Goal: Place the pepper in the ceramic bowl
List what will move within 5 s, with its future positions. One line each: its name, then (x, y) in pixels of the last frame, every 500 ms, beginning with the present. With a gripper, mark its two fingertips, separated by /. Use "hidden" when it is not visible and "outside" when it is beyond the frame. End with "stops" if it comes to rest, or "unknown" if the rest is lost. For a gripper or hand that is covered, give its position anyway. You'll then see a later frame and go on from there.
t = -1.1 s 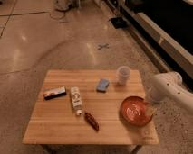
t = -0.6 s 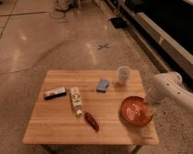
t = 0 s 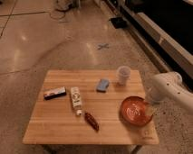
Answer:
dark red pepper: (92, 121) (92, 121) (92, 121) (92, 121) (92, 121) (92, 121) (92, 121) (92, 121) (92, 121) (93, 123) (94, 125)
robot's right gripper: (145, 114)/(142, 99) (145, 114)/(142, 99) (145, 114)/(142, 99) (138, 113)/(130, 97) (127, 119)/(113, 106) (113, 125)/(95, 119) (97, 126)/(79, 128) (93, 117)/(76, 120) (97, 113)/(81, 115) (100, 114)/(84, 116) (102, 117)/(86, 118)

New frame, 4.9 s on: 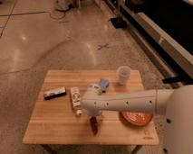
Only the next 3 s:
dark red pepper: (94, 125) (97, 126) (97, 122) (100, 107) (108, 100) (121, 97) (133, 94)
robot's right gripper: (102, 116)/(85, 118) (100, 118)/(92, 119) (97, 113)/(95, 113) (98, 100)/(96, 99) (112, 87)/(109, 86) (126, 87)/(124, 86) (139, 92)/(130, 86)

